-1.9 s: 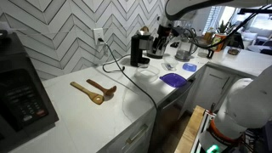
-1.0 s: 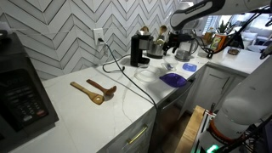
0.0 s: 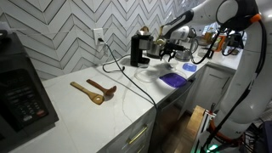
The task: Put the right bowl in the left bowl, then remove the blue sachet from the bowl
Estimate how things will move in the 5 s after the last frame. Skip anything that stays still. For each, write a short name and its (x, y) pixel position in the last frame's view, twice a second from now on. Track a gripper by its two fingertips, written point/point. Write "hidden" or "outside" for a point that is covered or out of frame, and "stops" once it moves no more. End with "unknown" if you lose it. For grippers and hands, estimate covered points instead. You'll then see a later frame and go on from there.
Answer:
small clear plastic bowl: (170, 64) (168, 64) (168, 63) (167, 62) (166, 61) (162, 61) (157, 63) (152, 65) (150, 67) (149, 69) (148, 70)
blue sachet: (170, 66) (167, 67) (166, 65) (165, 65) (164, 64) (160, 64) (154, 66) (150, 69) (147, 70) (147, 72) (147, 73)
gripper: (169, 62)/(161, 61) (164, 63)/(162, 62) (163, 60)/(162, 60) (162, 59)/(161, 59) (162, 59)/(161, 59) (157, 59)/(156, 59) (152, 60)/(151, 59) (147, 62)/(146, 62) (144, 63)/(143, 63) (144, 66)/(142, 65) (147, 65)/(140, 62)

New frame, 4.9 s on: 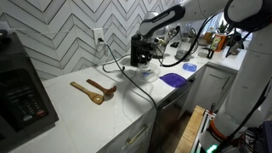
small clear plastic bowl: (148, 70) (148, 71) (148, 71) (148, 71) (147, 70) (145, 70) (144, 70) stops
gripper: (146, 65)/(140, 62) (152, 65)/(143, 62) (155, 68)/(145, 65) (154, 68)/(145, 66) (153, 68)/(145, 66) (152, 68)/(144, 66) (150, 66)/(142, 64) (148, 68)/(142, 66) (147, 70)/(141, 68) (146, 71)/(140, 69) (145, 71)/(142, 70)

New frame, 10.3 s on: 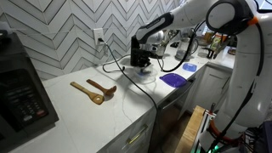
blue sachet: (143, 73) (143, 73) (143, 73) (143, 74) (144, 74) (145, 73) (145, 73) (145, 69) (144, 62) (153, 56) (165, 56)
gripper: (142, 73)/(142, 73) (142, 73)/(142, 73) (142, 71)/(142, 71) (143, 73)/(142, 73) (144, 74)/(141, 72) (146, 75)/(141, 74) (144, 74)/(143, 74) (144, 70)/(143, 70) (142, 62)/(142, 62) (150, 55)/(149, 55) (164, 56)/(164, 56)

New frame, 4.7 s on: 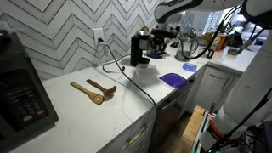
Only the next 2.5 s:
blue sachet: (158, 55) (169, 56) (173, 62) (173, 66) stops
gripper: (155, 54)/(155, 54) (167, 57)/(167, 57) (170, 62)/(170, 62) (170, 61)/(164, 60) (173, 54)/(162, 53) (178, 47)/(167, 47)

